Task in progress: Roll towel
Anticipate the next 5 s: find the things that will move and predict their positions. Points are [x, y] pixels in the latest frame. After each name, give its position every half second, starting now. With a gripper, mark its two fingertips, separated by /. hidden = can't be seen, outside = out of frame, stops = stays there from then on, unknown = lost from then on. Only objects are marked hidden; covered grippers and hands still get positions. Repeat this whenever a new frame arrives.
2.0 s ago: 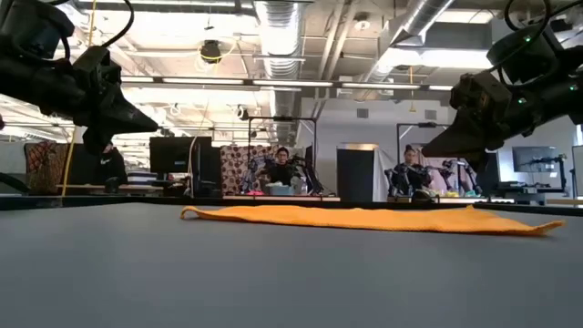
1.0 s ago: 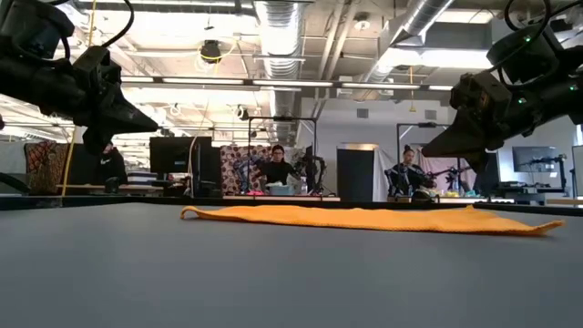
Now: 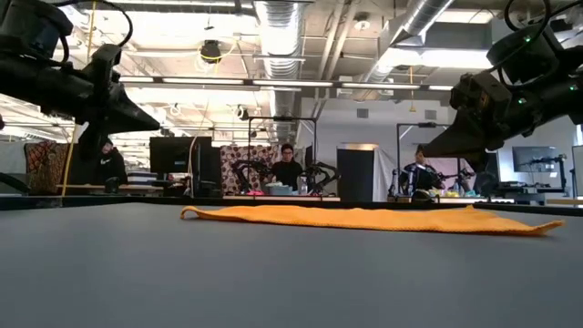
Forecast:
orange towel: [366, 218] [366, 218] [366, 218] [366, 218] [366, 218] [366, 218] [366, 218] [366, 218] [362, 218] [359, 219] [351, 210]
left gripper: [159, 127]/[158, 128] [188, 124]/[186, 126] [217, 121]/[215, 123] [226, 131]/[227, 131] [203, 157]/[212, 155] [177, 169]/[196, 172] [180, 196]/[199, 194] [181, 219]/[199, 212] [173, 220]/[185, 215] [165, 221]/[170, 218] [178, 185]/[183, 181]
right gripper: [422, 152]/[424, 154] [420, 127]/[424, 129] [418, 102]/[423, 105] [451, 105]/[468, 104] [524, 152]/[567, 145] [527, 222]/[574, 232] [525, 225]/[566, 236] [524, 225]/[558, 237] [527, 215]/[548, 224] [530, 206]/[537, 210] [505, 185]/[512, 188]

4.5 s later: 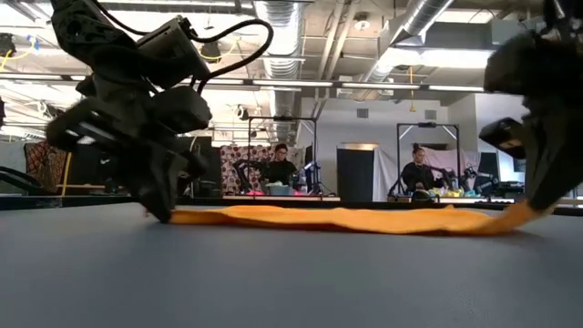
orange towel: [359, 219] [351, 210] [342, 200] [336, 200] [332, 206] [334, 214] [335, 216] [338, 216] [342, 218] [342, 219] [330, 219]
left gripper: [165, 221]/[170, 218] [178, 185]/[183, 181] [191, 148]/[196, 145] [197, 149]/[203, 146] [202, 171]/[208, 167] [211, 170]/[217, 167] [211, 141]/[216, 139] [201, 176]/[207, 173] [189, 213]/[196, 209] [188, 210]/[195, 208] [214, 205]/[221, 202]
right gripper: [530, 206]/[537, 210] [505, 185]/[512, 188] [479, 163]/[486, 166] [462, 167]/[468, 169] [453, 185]/[458, 186] [453, 184]/[459, 186] [435, 155]/[441, 156] [439, 180]/[445, 182] [454, 209]/[463, 210] [475, 209]/[487, 211] [450, 210]/[461, 212]

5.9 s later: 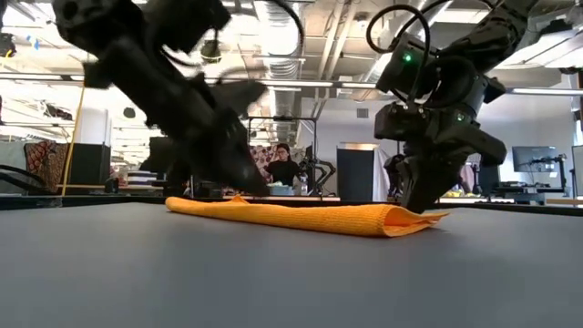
orange towel: [308, 218] [219, 220] [148, 222] [148, 222] [148, 222] [149, 222] [149, 222] [154, 223] [170, 224] stops
left gripper: [261, 196]/[268, 193] [201, 199]/[208, 197] [161, 183]/[168, 180] [102, 124]/[112, 120] [74, 135]/[95, 129] [60, 161]/[95, 153] [46, 188]/[94, 177] [120, 177]/[150, 168] [144, 166]/[168, 160] [88, 175]/[114, 172] [36, 205]/[72, 190]
right gripper: [404, 212]/[414, 215] [380, 171]/[388, 176] [346, 136]/[353, 143] [302, 111]/[336, 120] [281, 139]/[313, 148] [264, 181]/[284, 190] [248, 223]/[256, 231] [248, 228]/[255, 236] [271, 225]/[279, 232] [269, 218]/[277, 225] [269, 218]/[277, 225]

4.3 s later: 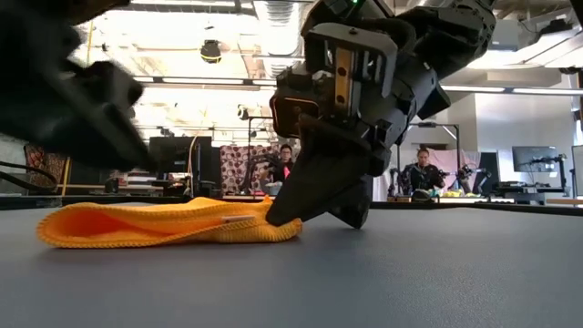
orange towel: [168, 223] [169, 223] [170, 222] [169, 223] [146, 228] [175, 227] [178, 232] [178, 232] [176, 229] [175, 229] [202, 221]
left gripper: [130, 169]/[154, 166] [25, 185]/[55, 182] [52, 234]/[98, 200] [41, 243]/[80, 210] [3, 230]/[18, 220] [13, 241]/[30, 228] [4, 241]/[16, 230] [4, 231]/[18, 222] [10, 215]/[30, 206] [11, 212]/[34, 202] [9, 238]/[30, 226]
right gripper: [268, 218]/[275, 224] [271, 220]/[279, 226] [266, 217]/[274, 223] [266, 217]/[274, 223] [265, 210]/[272, 217] [332, 210]/[343, 216] [364, 207]/[375, 212] [356, 203]/[393, 216] [321, 199]/[402, 226] [326, 225]/[366, 261] [362, 232]/[375, 248]

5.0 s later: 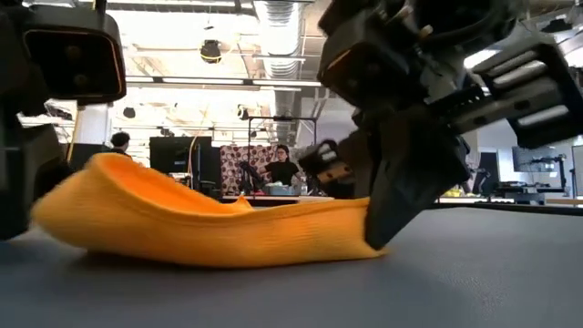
orange towel: [202, 221] [231, 195] [241, 196] [252, 206] [259, 222] [256, 228] [250, 229] [242, 231] [242, 234] [243, 234] [247, 234]
left gripper: [9, 238]/[30, 226] [150, 79]/[170, 71] [199, 114]/[232, 110] [188, 157]/[214, 151] [149, 223]/[168, 214] [134, 257]/[155, 246] [125, 265]/[147, 250] [110, 272]/[135, 253] stops
right gripper: [362, 232]/[375, 248] [351, 189]/[364, 199] [355, 191]/[370, 201] [363, 194]/[377, 204] [367, 196]/[381, 204] [372, 174]/[390, 175] [437, 132]/[469, 132] [352, 140]/[406, 143] [314, 194]/[373, 211] [316, 194]/[362, 212] [341, 218]/[364, 235]

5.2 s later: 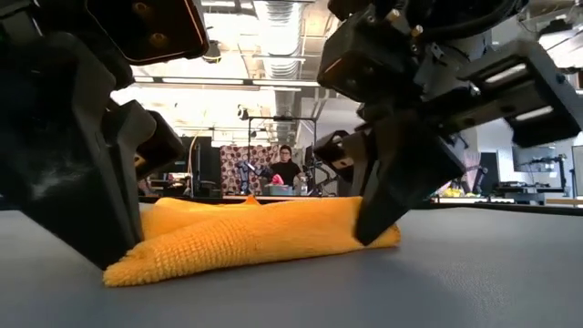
orange towel: [249, 234] [295, 227] [314, 226] [310, 221] [306, 224] [315, 231] [311, 218] [296, 193] [288, 193] [280, 192] [296, 200]
left gripper: [114, 271]/[139, 253] [144, 140]/[173, 126] [228, 81]/[245, 102] [278, 152]/[269, 176] [286, 216]/[257, 219] [282, 245]/[244, 239] [261, 214]/[213, 243] [240, 148]/[176, 239] [222, 138]/[175, 239] [205, 129]/[173, 239] [210, 128]/[173, 240]
right gripper: [352, 228]/[364, 244] [393, 223]/[409, 240] [404, 215]/[423, 231] [393, 204]/[410, 217] [384, 197]/[400, 210] [399, 194]/[419, 204] [393, 167]/[409, 177] [365, 128]/[372, 137] [370, 154]/[390, 159] [375, 181]/[409, 182] [409, 220]/[430, 241]

